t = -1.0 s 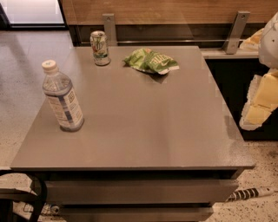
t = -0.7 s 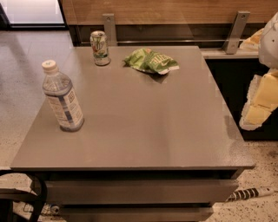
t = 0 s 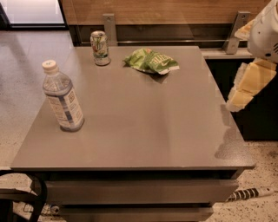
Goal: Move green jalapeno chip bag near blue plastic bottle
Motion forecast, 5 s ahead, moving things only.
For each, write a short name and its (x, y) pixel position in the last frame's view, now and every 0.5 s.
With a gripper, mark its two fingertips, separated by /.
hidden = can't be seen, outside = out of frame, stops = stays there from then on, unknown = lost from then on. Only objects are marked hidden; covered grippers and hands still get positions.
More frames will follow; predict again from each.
green jalapeno chip bag: (151, 62) (151, 62) (151, 62) (151, 62) (151, 62) (151, 62) (151, 62) (150, 59) (149, 55) (145, 55) (144, 55)
robot gripper: (231, 108)/(236, 35) (208, 86)/(223, 24) (191, 75)/(212, 21) (178, 68)/(200, 21) (169, 66)/(192, 23) (162, 67)/(185, 28) (153, 69)/(174, 38) (144, 70)/(161, 47) (141, 70)/(151, 52) (142, 64)/(145, 57) (143, 61)/(145, 57)

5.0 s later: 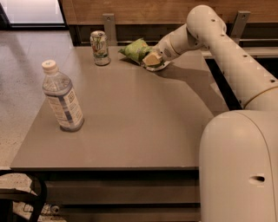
green jalapeno chip bag: (144, 55) (144, 55) (144, 55) (151, 47) (160, 33) (169, 32) (174, 38) (160, 58) (142, 80) (127, 91) (125, 96)
robot gripper: (143, 61)/(145, 57) (143, 61)/(145, 57) (143, 61)/(145, 57) (153, 51)/(155, 46) (162, 38)/(164, 32) (174, 36)/(175, 30) (181, 43)/(182, 36) (170, 64)/(170, 56) (152, 85)/(153, 75) (138, 95)/(137, 86) (135, 100)/(134, 90)

